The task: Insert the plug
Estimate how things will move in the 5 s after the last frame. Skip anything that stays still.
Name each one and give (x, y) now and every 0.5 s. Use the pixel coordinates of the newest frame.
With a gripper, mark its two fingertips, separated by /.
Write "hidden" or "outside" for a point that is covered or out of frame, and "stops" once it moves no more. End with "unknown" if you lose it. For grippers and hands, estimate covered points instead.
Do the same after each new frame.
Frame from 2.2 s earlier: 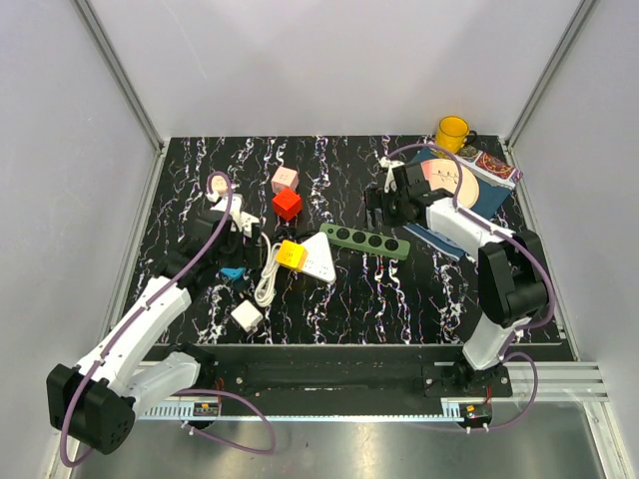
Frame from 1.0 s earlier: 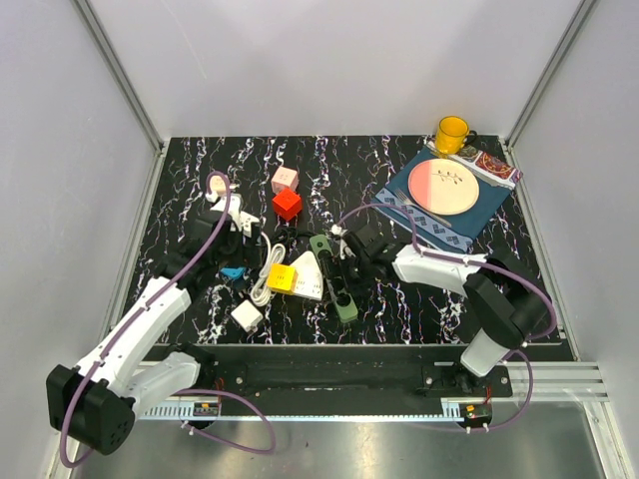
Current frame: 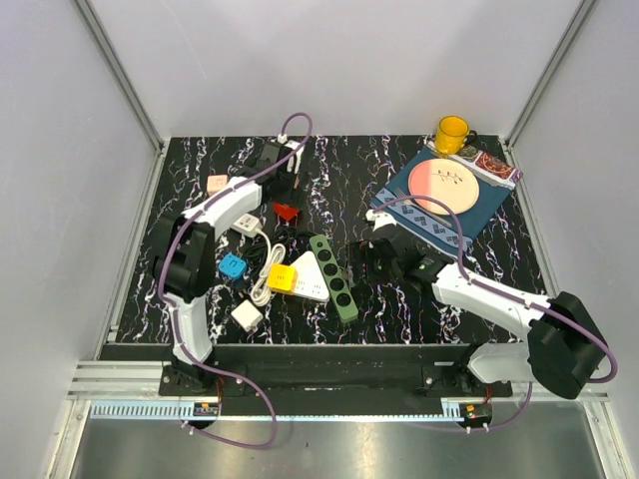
red cube plug adapter: (287, 206) (291, 206) (301, 210) (313, 212) (324, 213) (325, 208) (324, 212) (323, 223) (326, 245) (328, 263) (327, 265)
robot's left gripper: (270, 192)/(299, 201) (285, 200)/(302, 208) (294, 206)/(312, 209) (302, 211)/(316, 202) (316, 217)/(326, 204) (319, 216)/(327, 201) (315, 218)/(324, 204) (280, 202)/(302, 198) (292, 221)/(303, 252) (310, 239)/(312, 284) (326, 238)/(326, 283)
robot's right gripper: (344, 275)/(374, 270) (347, 278)/(377, 273) (347, 273)/(378, 268) (335, 244)/(362, 241) (316, 228)/(344, 220) (307, 221)/(339, 210) (310, 216)/(333, 209) (313, 237)/(333, 219) (326, 267)/(334, 237) (332, 282)/(335, 251) (331, 283)/(333, 253)

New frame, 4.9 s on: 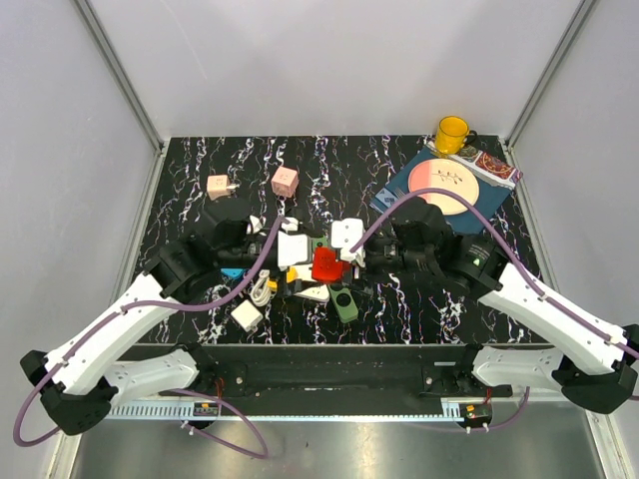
red cube plug adapter: (327, 264) (326, 266) (326, 266) (324, 268) (317, 259) (323, 255) (331, 254) (356, 249) (383, 243) (397, 248) (401, 251)
robot's left gripper: (324, 236)/(325, 281) (328, 247)/(328, 285) (329, 253)/(328, 284) (327, 258)/(327, 286) (309, 250)/(318, 276) (314, 245)/(327, 268) (322, 242)/(334, 266) (323, 243)/(336, 266) (297, 227)/(330, 242) (276, 229)/(300, 226) (280, 232)/(294, 229)
robot's right gripper: (331, 283)/(333, 252) (331, 283)/(332, 253) (329, 284)/(330, 253) (327, 286)/(328, 255) (321, 271)/(342, 238) (324, 246)/(354, 240) (313, 248)/(338, 246) (319, 250)/(335, 248) (369, 235)/(390, 235) (388, 242)/(411, 241) (391, 245)/(414, 243)

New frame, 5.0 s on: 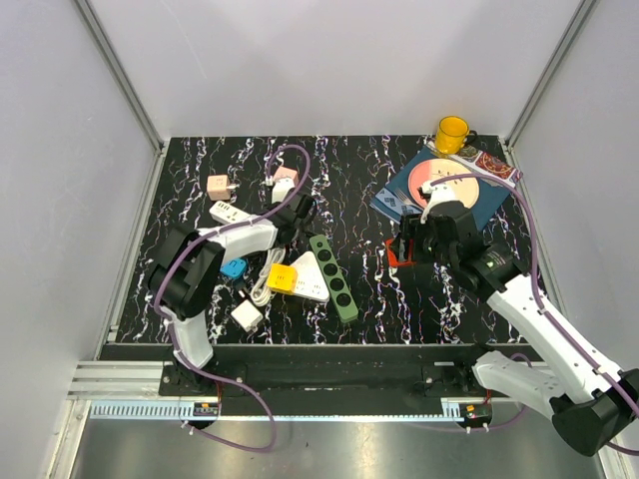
red cube plug adapter: (401, 251) (403, 251) (409, 253) (396, 258) (371, 245) (363, 245) (360, 247) stops
pink cube plug adapter: (285, 181) (285, 181) (301, 166) stops
white triangular power strip: (307, 279) (302, 287) (281, 285) stops
yellow cube plug adapter: (282, 278) (278, 274) (264, 261) stops
white rectangular power strip: (235, 218) (273, 205) (324, 196) stops
bundled white cord: (267, 274) (285, 258) (312, 252) stops
robot's left gripper: (280, 232)/(294, 229) (321, 226)/(329, 227) (350, 239)/(369, 251) (293, 230)/(324, 244) (235, 211)/(271, 215) (218, 215)/(255, 217) (214, 215)/(251, 216) stops
robot's right gripper: (392, 245)/(415, 243) (393, 245)/(417, 242) (403, 245)/(427, 243) (384, 258)/(406, 250) (357, 246)/(373, 235) (350, 248)/(365, 236) (346, 251)/(360, 238) stops

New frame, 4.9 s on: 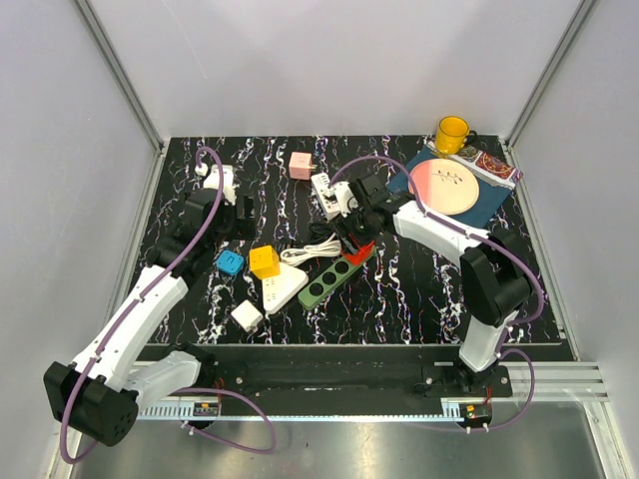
robot's right gripper: (344, 251)/(359, 238) (342, 252)/(356, 239) (343, 256)/(359, 243) (343, 258)/(361, 244) (339, 246)/(363, 231) (344, 260)/(367, 244) (350, 263)/(367, 250) stops

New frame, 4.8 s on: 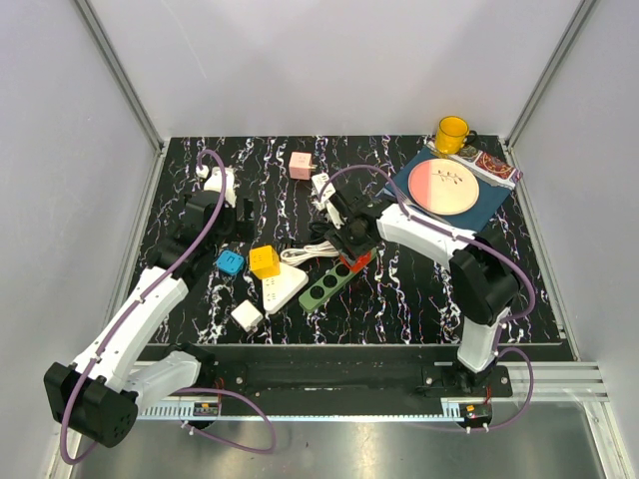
pink cube plug adapter: (301, 166) (301, 166) (301, 166) (301, 166) (301, 166) (301, 166) (302, 166) (305, 167) (295, 178) (285, 192) (303, 218)
robot's left gripper: (210, 218)/(248, 221) (210, 218)/(248, 220) (211, 218)/(248, 221) (242, 196)/(276, 197) (273, 172)/(303, 171) (288, 153)/(316, 152) (291, 159)/(316, 153) (299, 169)/(317, 164) (287, 177)/(305, 172) (271, 185)/(290, 185) (291, 205)/(311, 213)
robot's right gripper: (350, 265)/(366, 252) (343, 259)/(364, 242) (350, 235)/(382, 219) (374, 247)/(406, 239) (375, 251)/(407, 241) (374, 252)/(405, 242) (373, 253)/(404, 242) (372, 254)/(402, 243) (371, 254)/(402, 243) (366, 258)/(396, 247) (362, 255)/(391, 248)

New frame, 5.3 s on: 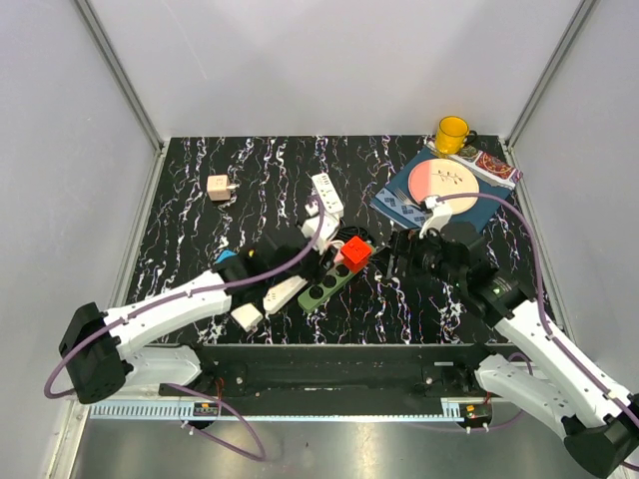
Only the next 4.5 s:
pink cube plug adapter: (332, 254) (355, 298) (354, 303) (355, 317) (354, 318) (354, 318) (346, 305) (335, 268) (331, 261) (330, 259)
robot's left gripper: (317, 246)/(334, 261) (356, 291)/(368, 309) (358, 299)/(372, 318) (339, 281)/(365, 304) (282, 255)/(315, 263) (251, 255)/(285, 258) (254, 261)/(287, 264) (279, 262)/(306, 273) (299, 253)/(324, 264) (311, 257)/(335, 268)
robot's right gripper: (369, 258)/(397, 252) (377, 262)/(407, 259) (379, 266)/(411, 263) (370, 277)/(401, 273) (349, 312)/(379, 304) (334, 325)/(366, 316) (337, 316)/(359, 310) (331, 278)/(351, 272) (323, 280)/(340, 269) (321, 281)/(337, 266)

